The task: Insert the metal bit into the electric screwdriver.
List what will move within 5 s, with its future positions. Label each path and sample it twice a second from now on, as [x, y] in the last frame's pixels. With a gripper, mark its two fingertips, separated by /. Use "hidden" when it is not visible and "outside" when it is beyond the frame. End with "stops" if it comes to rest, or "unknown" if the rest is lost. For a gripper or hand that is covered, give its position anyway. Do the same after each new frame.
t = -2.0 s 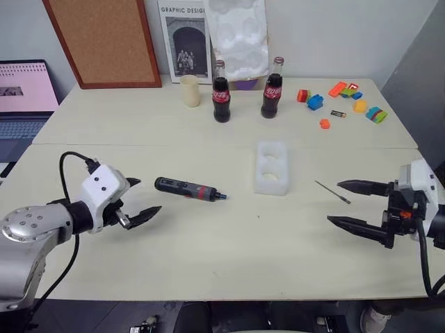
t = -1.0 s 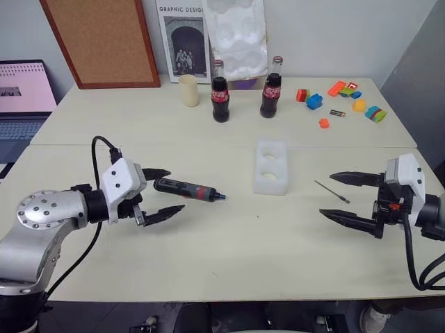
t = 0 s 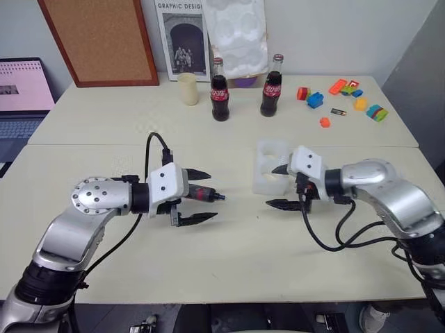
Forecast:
white foam block: [270, 167] [272, 165] [326, 147] [379, 148] [375, 153] stops
dark gray electric screwdriver: [189, 190] [189, 190] [189, 190] [189, 190] [189, 190] [189, 190] [189, 190] [189, 190] [211, 180] [233, 170] [247, 168]
left gripper: [211, 177]/[218, 213] [225, 173]/[230, 209] [251, 157]/[259, 196] [284, 149]/[293, 189] [277, 150]/[285, 189] [194, 182]/[187, 217] [203, 185]/[199, 213] [212, 189]/[210, 210] [232, 171]/[233, 188] [252, 154]/[256, 166] [260, 144]/[267, 153]
right gripper: [271, 171]/[266, 203] [268, 181]/[266, 193] [315, 162]/[310, 167] [357, 149]/[359, 160] [378, 139]/[352, 153] [307, 176]/[298, 209] [297, 189]/[289, 223] [290, 200]/[282, 236] [298, 186]/[288, 222] [305, 172]/[293, 208] [309, 160]/[296, 194]

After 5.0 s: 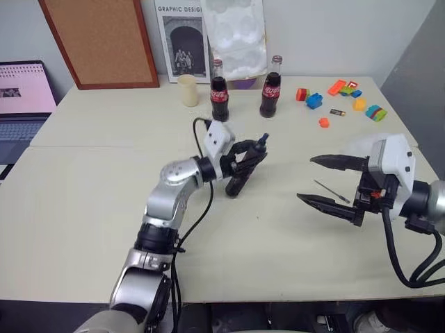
dark gray electric screwdriver: [247, 168] [234, 172] [225, 167] [239, 145] [248, 157] [251, 159] [254, 164] [258, 177] [257, 190] stops
long metal bit: [332, 191] [332, 191] [332, 191] [332, 191] [332, 191] [332, 190] [317, 177] [290, 152] [277, 135] [270, 131] [269, 136]
left gripper: [260, 144]/[267, 153] [241, 148]/[249, 157] [226, 146]/[235, 155] [240, 121]/[251, 130] [251, 135]/[260, 144] [254, 137]/[264, 146] [258, 141]/[267, 152] [262, 154]/[271, 167] [261, 167]/[269, 183] stops
right gripper: [309, 160]/[296, 194] [300, 161]/[289, 197] [306, 162]/[296, 197] [337, 160]/[320, 186] [339, 178]/[327, 194] [333, 186]/[327, 193] [318, 175]/[315, 178] [289, 152]/[287, 154] [275, 136]/[274, 138] [268, 132]/[267, 134] [267, 137]/[265, 139]

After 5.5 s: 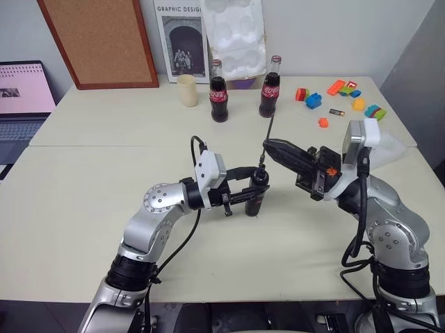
long metal bit: [267, 142] [267, 143] [267, 146] [268, 148] [272, 145] [276, 146] [267, 146] [260, 145] [264, 145] [265, 139] [265, 133]
right gripper: [265, 142]/[263, 144] [265, 143]/[264, 145] [265, 146]/[264, 149] [266, 148]/[264, 151] [269, 148]/[268, 151] [272, 149]/[270, 153] [264, 149]/[263, 153] [260, 153]/[258, 156] [263, 153]/[261, 157] [264, 149]/[261, 153] [262, 143]/[260, 147]

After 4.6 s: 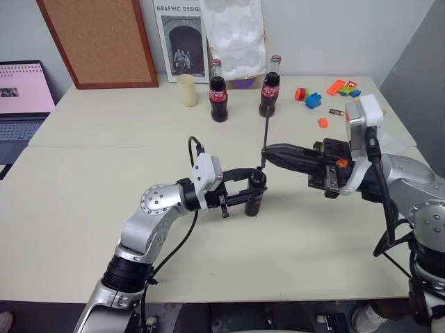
long metal bit: [266, 137] [264, 134] [262, 140] [263, 145] [265, 143] [265, 143] [263, 150] [261, 147] [262, 151] stops
right gripper: [264, 148]/[261, 152] [261, 144]/[259, 148] [259, 149]/[258, 153] [260, 153]/[258, 157] [261, 152]/[259, 156] [261, 152]/[259, 156] [260, 156]/[258, 160] [260, 155]/[258, 159] [261, 157]/[259, 162] [261, 161]/[259, 164] [260, 160]/[258, 166]

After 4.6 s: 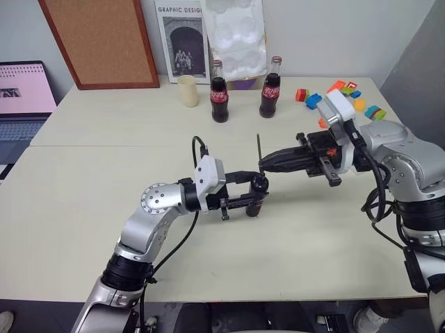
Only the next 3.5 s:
dark gray electric screwdriver: [257, 194] [257, 193] [257, 192] [255, 190] [242, 184] [230, 179] [226, 176] [227, 176]
long metal bit: [260, 155] [262, 154] [264, 152] [267, 153] [270, 166] [273, 179] [275, 185] [277, 185]
left gripper: [262, 175]/[269, 193] [262, 173]/[269, 191] [262, 172]/[270, 189] [260, 171]/[267, 188] [252, 172]/[255, 187] [243, 173]/[243, 186] [235, 162]/[229, 185] [203, 142]/[207, 173]
right gripper: [260, 161]/[259, 164] [260, 160]/[258, 166] [260, 159]/[258, 168] [263, 160]/[258, 178] [284, 167]/[277, 192] [306, 174]/[296, 207] [315, 173]/[304, 209] [324, 164]/[309, 200]

